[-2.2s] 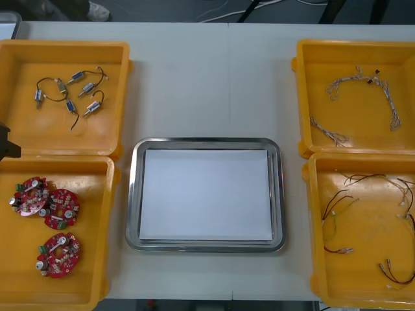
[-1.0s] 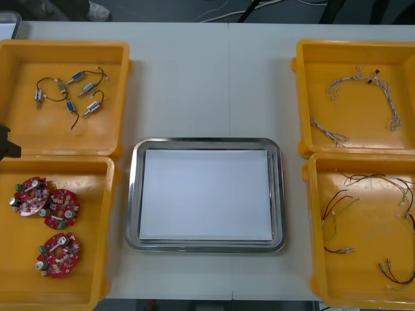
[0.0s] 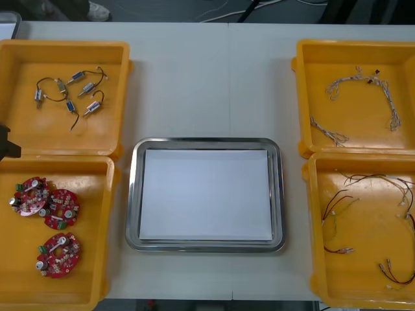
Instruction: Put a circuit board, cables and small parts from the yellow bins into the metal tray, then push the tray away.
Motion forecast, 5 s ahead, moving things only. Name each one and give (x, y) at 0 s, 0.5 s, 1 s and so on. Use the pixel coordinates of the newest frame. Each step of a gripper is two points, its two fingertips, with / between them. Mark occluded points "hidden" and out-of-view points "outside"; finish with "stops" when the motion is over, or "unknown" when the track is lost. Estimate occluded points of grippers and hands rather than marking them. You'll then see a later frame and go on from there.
robot's left gripper: (18, 154)/outside (18, 154)/outside (18, 154)/outside (18, 154)/outside (18, 154)/outside (23, 156)/outside (21, 155)/outside (19, 173)/outside (19, 196)/outside (22, 209)/outside (14, 222)/outside

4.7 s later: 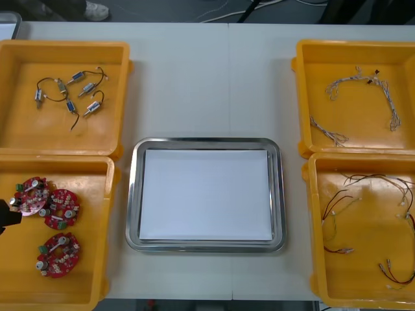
red, black and yellow cable: (406, 237) (406, 237) (406, 237) (406, 237) (406, 237) (405, 236) (404, 235) (403, 233) (382, 224) (378, 222) (377, 222)
robot's left gripper: (20, 217)/outside (17, 227)/outside (26, 221)/(1, 230) (37, 222)/(14, 233) (38, 224)/(15, 236) (36, 234)/(13, 246) (42, 245)/(20, 257) (45, 247)/(23, 259) (48, 244)/(26, 256) (47, 248)/(31, 257) (40, 250)/(39, 251)
robot's right gripper: outside outside (412, 232)/outside (403, 234)/outside (402, 237)/outside (407, 238)/(409, 238) (406, 239)/(407, 239) (405, 224)/(405, 224) (381, 203)/(383, 203) (369, 203)/(388, 200) (372, 205)/(390, 200)

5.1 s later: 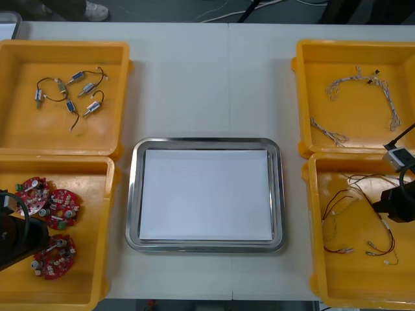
red round circuit board: (54, 257) (52, 243) (50, 228) (57, 198) (89, 182) (120, 186) (141, 193) (155, 201) (158, 208) (159, 210) (159, 211)
red, black and yellow cable: (377, 222) (377, 222) (377, 222) (377, 222) (377, 222) (383, 220) (392, 216) (402, 204) (412, 180) (397, 181) (381, 182)
robot's left gripper: (40, 248)/(38, 249) (40, 232)/(38, 232) (36, 216)/(34, 217) (35, 186)/(33, 187) (75, 165)/(74, 165) (126, 161)/(125, 161) (145, 175)/(143, 175) (147, 184)/(146, 184) (152, 190)/(150, 190) (155, 188)/(154, 188) (157, 193)/(155, 193)
robot's right gripper: (374, 208)/(391, 202) (382, 228)/(400, 223) (379, 225)/(397, 219) (375, 228)/(392, 222) (371, 226)/(388, 220) (382, 223)/(383, 222) (390, 221)/(390, 221) outside outside (390, 177)/(390, 177) (378, 176)/(378, 175)

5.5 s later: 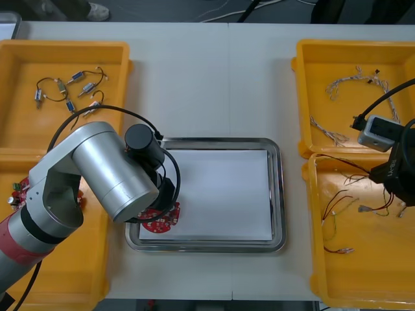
red, black and yellow cable: (365, 183) (360, 182) (355, 181) (345, 175) (314, 183) (277, 205) (251, 220) (244, 223) (238, 225) stops
robot's left gripper: (154, 197)/(152, 196) (161, 198)/(144, 195) (164, 199)/(143, 195) (157, 189)/(134, 187) (109, 145)/(86, 147) (63, 139)/(40, 143) (59, 119)/(36, 123) (52, 104)/(29, 108) (45, 99)/(22, 104) (50, 84)/(28, 89) (66, 86)/(46, 92)
robot's right gripper: (371, 178)/(371, 178) (360, 177)/(360, 177) (360, 177)/(360, 177) (355, 167)/(355, 167) (321, 175)/(321, 174) (284, 194)/(284, 193) (244, 207)/(244, 207) (240, 213)/(240, 212) (239, 219)/(239, 218) (238, 229)/(238, 208) (246, 218)/(247, 196)

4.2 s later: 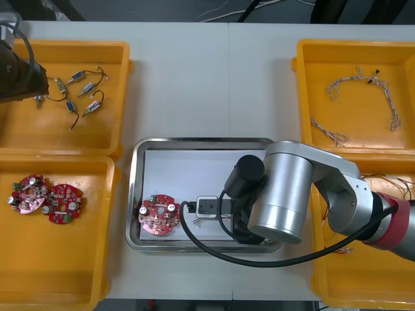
small blue solenoid with black wire: (72, 111) (72, 111) (72, 111) (72, 111) (71, 111) (71, 111) (71, 111) (70, 110) (68, 108) (62, 109) (50, 103)
robot's left gripper: (46, 91)/(23, 96) (57, 83)/(36, 89) (69, 89)/(50, 95) (73, 92)/(54, 99) (75, 100)/(57, 107) (80, 104)/(62, 110) (81, 109)/(63, 113) (76, 110)/(68, 112) (71, 109)/(71, 109) (66, 114)/(66, 114) (56, 107)/(56, 107)
robot's right gripper: (238, 221)/(238, 217) (241, 227)/(242, 207) (250, 208)/(253, 186) (269, 176)/(280, 158) (297, 145)/(315, 137) (343, 128)/(364, 124) (376, 116)/(400, 116) (380, 124)/(401, 122) (353, 120)/(371, 116) (337, 131)/(354, 126) (336, 136)/(353, 131)

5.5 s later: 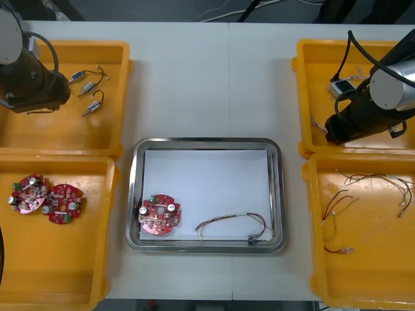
small blue solenoid with black wire: (49, 102) (56, 114) (62, 119) (64, 121) (64, 122) (65, 122) (65, 122) (64, 123) (63, 122) (66, 119) (67, 117)
bundled white cable: (330, 133) (328, 132) (325, 123) (333, 113) (353, 107) (373, 107) (374, 112) (366, 119) stops
robot's left gripper: (55, 106)/(55, 106) (62, 118)/(61, 118) (66, 123)/(65, 123) (76, 121)/(57, 126) (75, 122)/(56, 127) (75, 119)/(55, 124) (74, 118)/(55, 123) (71, 121)/(61, 124) (68, 123)/(62, 125) (60, 116)/(53, 117) (92, 118)/(85, 121)
robot's right gripper: (327, 139)/(343, 135) (332, 139)/(333, 138) (332, 138)/(332, 138) (337, 127)/(337, 127) (357, 114)/(358, 114) (379, 119)/(379, 119) (377, 123)/(387, 123) (372, 122)/(392, 121) (375, 109)/(395, 109) (368, 98)/(388, 99) (358, 111)/(375, 107)

